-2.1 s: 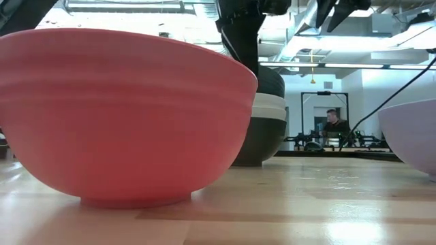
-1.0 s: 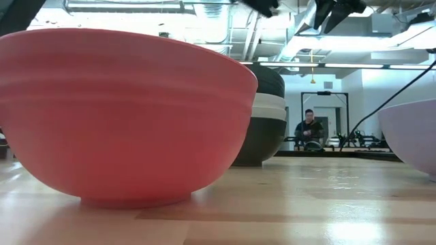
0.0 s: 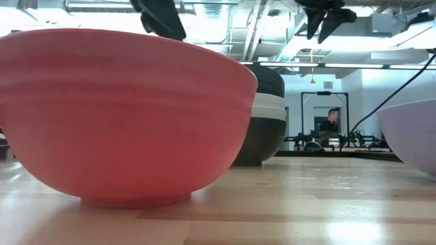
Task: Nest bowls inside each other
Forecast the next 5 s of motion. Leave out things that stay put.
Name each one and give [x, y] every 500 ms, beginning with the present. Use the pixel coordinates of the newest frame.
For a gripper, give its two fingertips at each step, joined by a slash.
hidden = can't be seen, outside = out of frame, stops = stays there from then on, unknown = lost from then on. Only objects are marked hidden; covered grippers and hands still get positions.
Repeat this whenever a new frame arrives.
red bowl: [125, 114] [125, 114] [125, 113] [127, 112] [128, 112] [128, 111] [125, 88] [121, 50] [163, 57] [205, 65] [221, 78]
black bowl: [244, 140] [244, 140] [244, 140] [244, 140] [244, 140] [244, 140] [244, 140] [244, 140] [244, 140] [243, 140] [234, 140]
white bowl: [244, 130] [244, 130] [244, 130] [244, 130] [244, 130] [244, 130] [244, 130] [244, 130] [244, 130] [243, 130] [234, 130]
white bowl: [244, 118] [244, 118] [244, 118] [244, 118] [244, 118] [244, 118] [244, 118] [244, 118] [244, 118] [243, 118] [234, 117]
black bowl: [243, 93] [243, 93] [243, 93] [243, 93] [243, 93] [243, 93] [243, 93] [243, 93] [243, 97] [243, 102] [233, 103]
robot's left gripper: [186, 45]/[187, 37] [157, 56]/[152, 40] [135, 63]/[122, 37] [144, 110]/[142, 86] [149, 116]/[151, 104] [141, 122]/[139, 113] [134, 147]/[129, 143] [164, 93]/[164, 93] [195, 21]/[195, 21] [218, 71]/[218, 71] [235, 75]/[235, 75]
robot's right gripper: [308, 40]/[319, 43] [298, 39]/[310, 43] [294, 27]/[307, 33] [297, 23]/[308, 28] [297, 22]/[308, 27] [297, 22]/[308, 28] [298, 22]/[308, 28] [298, 22]/[308, 28] [308, 24]/[317, 28] [312, 19]/[323, 22] [305, 24]/[317, 27]

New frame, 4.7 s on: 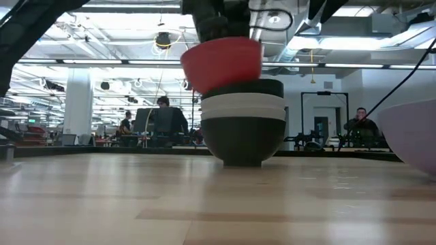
red bowl: [222, 67] [220, 85] [232, 66] [234, 72] [226, 85] [223, 87] stops
black bowl: [243, 140] [228, 140] [229, 140] [232, 140] [228, 139] [224, 139] stops
white bowl: [243, 130] [228, 130] [229, 129] [232, 129] [228, 129] [224, 129] stops
white bowl: [243, 118] [228, 116] [228, 115] [232, 114] [228, 113] [224, 112] stops
black bowl: [243, 103] [227, 103] [228, 104] [232, 104] [227, 103] [223, 102] stops
robot's left gripper: [225, 82]/[225, 82] [235, 86]/[235, 86] [222, 97]/[222, 97] [236, 78]/[236, 77] [230, 89]/[230, 89] [225, 91]/[224, 88] [231, 67]/[231, 63] outside outside outside outside
robot's right gripper: [310, 20]/[322, 24] [302, 23]/[315, 27] [306, 15]/[319, 21] [308, 16]/[320, 21] [309, 16]/[320, 20] [309, 16]/[320, 20] [310, 15]/[321, 20] outside outside outside outside

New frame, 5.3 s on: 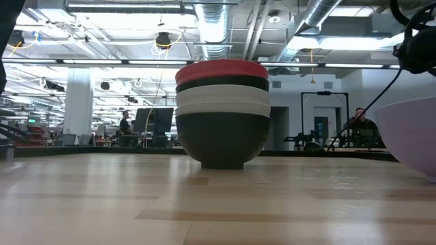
lavender bowl: [432, 138] [379, 68] [312, 42] [242, 26] [219, 51] [222, 68] [225, 76] [226, 74] [225, 69] stops
robot's left gripper: outside outside outside [149, 1]/outside [137, 15]/[136, 8] [136, 22]/[135, 16] [139, 2]/outside [141, 1]/outside [140, 5]/outside [140, 6]/[140, 0] outside
robot's right gripper: outside [421, 93]/[421, 93] [332, 39]/[332, 39] [265, 47]/[265, 47] [244, 71]/[245, 72] [250, 86]/[250, 86] [238, 68]/[240, 70] [244, 68]/[247, 70] [245, 66]/[249, 70] [239, 58]/[251, 66] outside

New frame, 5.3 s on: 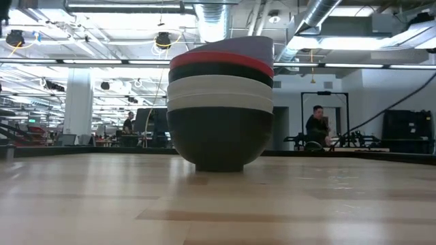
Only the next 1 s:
robot's right gripper: outside outside [331, 5]/[330, 17]

